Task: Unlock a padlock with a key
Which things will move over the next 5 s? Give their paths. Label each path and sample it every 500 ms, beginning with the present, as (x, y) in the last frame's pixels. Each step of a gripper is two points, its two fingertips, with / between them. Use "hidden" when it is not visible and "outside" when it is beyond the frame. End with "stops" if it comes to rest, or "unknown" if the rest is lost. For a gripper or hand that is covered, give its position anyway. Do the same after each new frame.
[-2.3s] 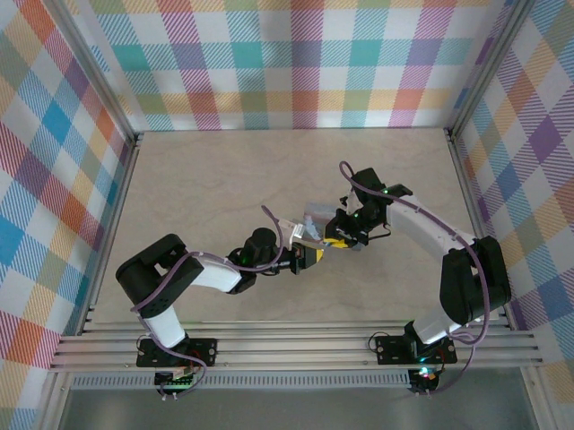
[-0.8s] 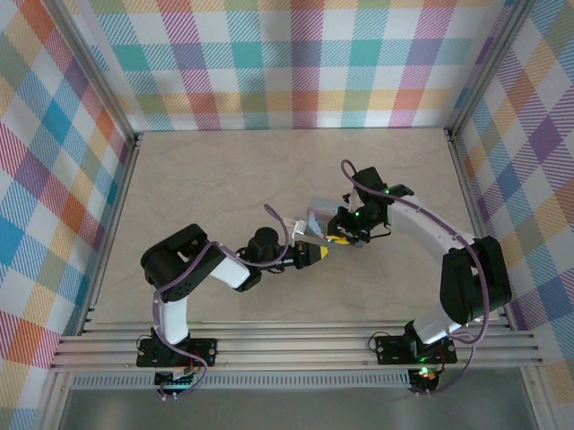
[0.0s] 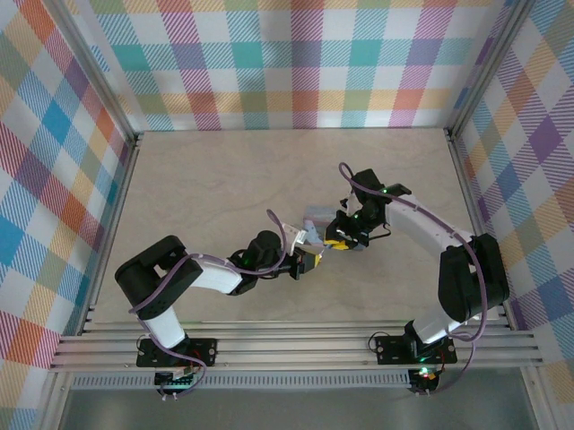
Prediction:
small blue padlock: (328, 246) (329, 245) (329, 245) (328, 249) (326, 254) (324, 258) (327, 264) (333, 266) (334, 268) hidden hidden
small silver key: (322, 254) (324, 251) (325, 251) (324, 255) (322, 260) (321, 265) (323, 271) (328, 273) (328, 274) hidden hidden
robot's left gripper: (319, 255)/(319, 255) (322, 252)/(322, 252) (323, 252)/(323, 252) (327, 250)/(327, 250) (322, 252)/(322, 252) (322, 260)/(322, 260) (322, 275)/(322, 275) (326, 275)/(326, 275) (327, 273)/(327, 273) (332, 269)/(333, 269) (336, 268)/(336, 268)
robot's right gripper: (329, 241)/(334, 243) (328, 241)/(333, 243) (328, 241)/(333, 243) (328, 243)/(333, 245) (323, 243)/(328, 246) (321, 250)/(328, 252) (317, 256)/(331, 263) (328, 253)/(342, 261) (338, 249)/(353, 257) (347, 265)/(360, 272) (344, 265)/(357, 274)

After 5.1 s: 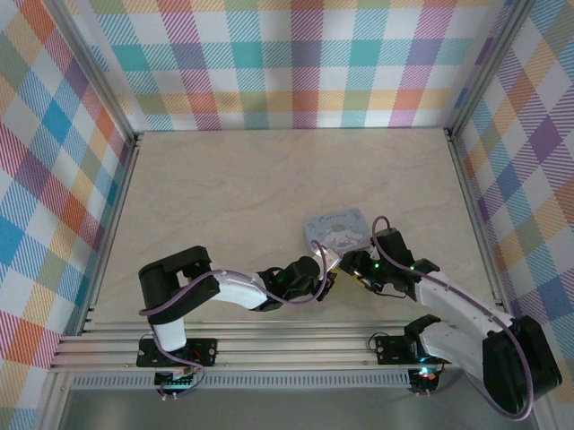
small silver key: hidden hidden hidden (345, 267) (347, 261) (361, 249) (375, 246) (380, 244) stops
robot's left gripper: (336, 269)/(336, 269) (338, 272)/(338, 272) (339, 275)/(339, 275) (337, 274)/(340, 277) (323, 267)/(333, 276) (307, 260)/(320, 270) (253, 232)/(285, 247) (223, 232)/(254, 243) (184, 214)/(218, 217) (185, 217)/(217, 220) (187, 211)/(217, 214)
robot's right gripper: (343, 264)/(355, 273) (341, 261)/(352, 269) (344, 264)/(349, 268) (345, 264)/(347, 265) (355, 251)/(356, 252) (366, 237)/(368, 239) (387, 235)/(388, 236) (381, 226)/(404, 235) (390, 223)/(421, 228) (390, 213)/(421, 216) (387, 206)/(417, 208)

